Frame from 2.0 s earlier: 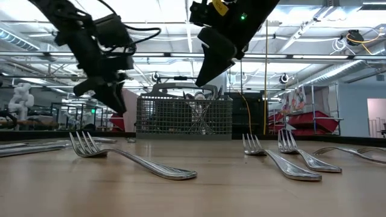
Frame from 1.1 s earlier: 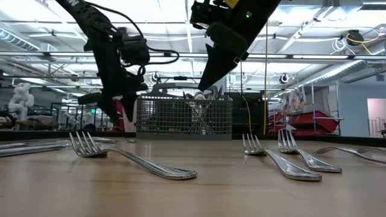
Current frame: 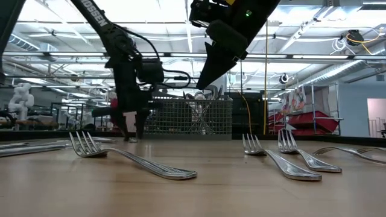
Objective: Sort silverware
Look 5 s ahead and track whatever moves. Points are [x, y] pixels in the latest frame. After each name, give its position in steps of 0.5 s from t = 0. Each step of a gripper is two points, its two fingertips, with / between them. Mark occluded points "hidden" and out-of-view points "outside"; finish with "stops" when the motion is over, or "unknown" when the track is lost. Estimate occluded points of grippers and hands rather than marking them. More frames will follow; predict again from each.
robot's left gripper: [140, 142]/[129, 144] [134, 144]/[133, 144] [141, 126]/[141, 126] [142, 77]/[142, 77] outside outside outside outside outside outside outside
robot's right gripper: [199, 87]/[200, 86] [199, 86]/[201, 86] [198, 85]/[199, 85] [173, 82]/[178, 81] [146, 121]/[155, 117] [131, 108]/[143, 106] [127, 128]/[140, 126] [133, 142]/[144, 141] [137, 153]/[138, 153] [132, 133]/[132, 133] [126, 123]/[127, 123]

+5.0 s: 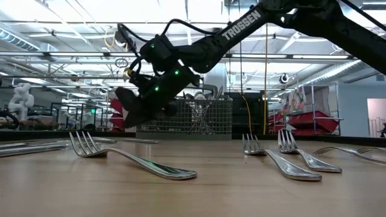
silver table knife: [131, 140] [131, 140] [131, 140] [133, 141] [137, 141] [148, 142] stops
robot's right gripper: [126, 123]/[127, 123] [124, 136]/[135, 136] [124, 159]/[135, 157] [132, 162]/[133, 162] [128, 149]/[129, 149] [129, 128]/[132, 128] [142, 137]/[150, 135] [175, 129]/[183, 129] [162, 133]/[170, 133] [157, 154]/[164, 153] [162, 155]/[162, 155]

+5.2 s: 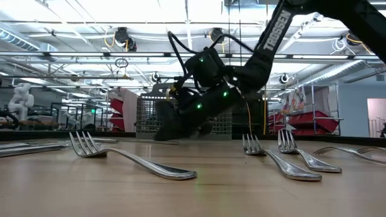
silver table knife: [148, 142] [149, 142] [151, 143] [151, 143] [151, 143] [151, 143] [150, 143] [150, 142] [152, 142] [154, 142] [156, 142]
robot's left gripper: outside outside outside outside outside outside outside outside outside [122, 14]/[123, 12] [111, 49]/[113, 45]
robot's right gripper: [161, 148]/[161, 148] [162, 140]/[170, 141] [156, 131]/[165, 131] [163, 135]/[173, 134] [165, 138]/[174, 137] [163, 141]/[172, 139] [168, 162]/[176, 162] [166, 162]/[166, 162] [160, 114]/[160, 114] [155, 90]/[158, 94] [162, 111]/[170, 113]

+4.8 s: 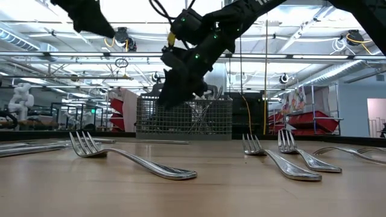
robot's left gripper: [114, 40]/[116, 36] [108, 64]/[110, 60] [110, 65]/[111, 61] [110, 65]/[112, 60] [110, 65]/[112, 61] [110, 66]/[112, 62] [110, 67]/[113, 63] [115, 68]/[118, 64] [118, 70]/[121, 67] [117, 71]/[121, 67] [120, 97]/[122, 94]
robot's right gripper: [160, 103]/[167, 107] [164, 130]/[172, 131] [183, 149]/[189, 148] [184, 153]/[186, 153] [172, 132]/[173, 132] [146, 120]/[156, 122] [164, 139]/[174, 140] [180, 161]/[190, 161] [184, 164]/[189, 164] [180, 162]/[180, 162] [183, 145]/[183, 145]

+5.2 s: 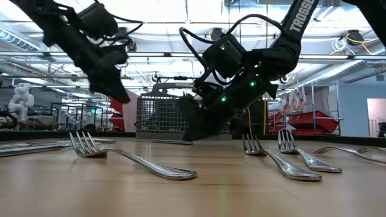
robot's left gripper: [130, 102]/[131, 101] [134, 124]/[134, 124] [132, 135]/[134, 134] [133, 144]/[134, 144] [134, 147]/[134, 147] [134, 148]/[134, 147] [135, 148]/[135, 148] [136, 140]/[136, 140] stops
robot's right gripper: [188, 143]/[188, 143] [186, 143]/[186, 143] [186, 145]/[186, 145] [185, 145]/[185, 145] [177, 110]/[180, 112] [171, 131]/[181, 133] [179, 151]/[187, 153] [181, 155]/[181, 155] [169, 139]/[169, 139] [169, 125]/[169, 125] [165, 141]/[176, 141]

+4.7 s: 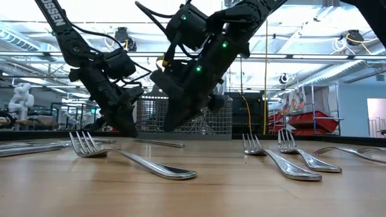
silver table knife: [157, 143] [160, 143] [154, 142] [150, 142] [170, 142] stops
robot's left gripper: [136, 137]/[137, 136] [136, 137]/[136, 137] [135, 137]/[136, 137] [145, 115]/[145, 114] [150, 74]/[150, 73] [143, 79]/[143, 79] [142, 81]/[142, 80] [141, 82]/[142, 81] [141, 82]/[141, 82] [138, 85]/[138, 85] [133, 91]/[134, 90]
robot's right gripper: [166, 129]/[169, 129] [161, 151]/[172, 149] [166, 165]/[167, 164] [163, 152]/[163, 152] [169, 111]/[169, 111] [169, 113]/[174, 114] [166, 135]/[178, 139] [158, 140]/[169, 146] [165, 152]/[174, 155] [168, 154]/[169, 154] [150, 114]/[150, 114]

